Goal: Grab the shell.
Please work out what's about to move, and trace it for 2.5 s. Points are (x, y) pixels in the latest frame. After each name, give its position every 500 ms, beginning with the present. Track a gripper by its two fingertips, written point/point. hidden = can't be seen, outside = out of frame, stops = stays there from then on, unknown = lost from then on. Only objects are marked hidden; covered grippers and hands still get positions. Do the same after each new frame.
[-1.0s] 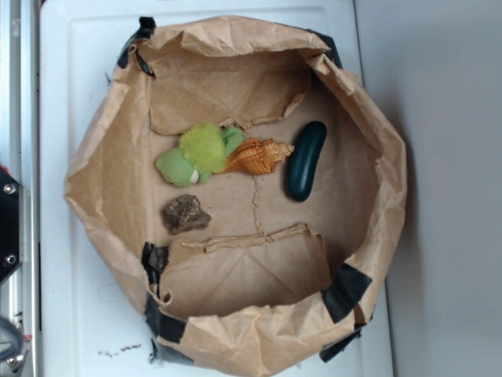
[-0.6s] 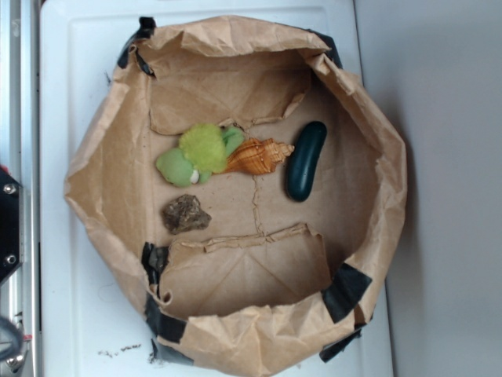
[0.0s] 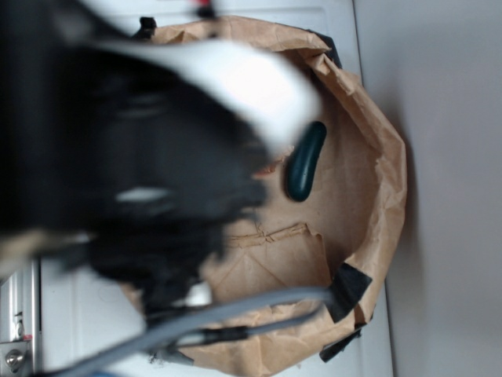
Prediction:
dark green cucumber: (305, 161) (305, 161) (305, 161) (305, 161) (310, 162) (315, 163)
black robot gripper: (118, 161)/(204, 173) (194, 125)/(278, 140) (204, 139)/(278, 154) (228, 142)/(292, 158) (243, 144)/(300, 160) (251, 147)/(303, 163)

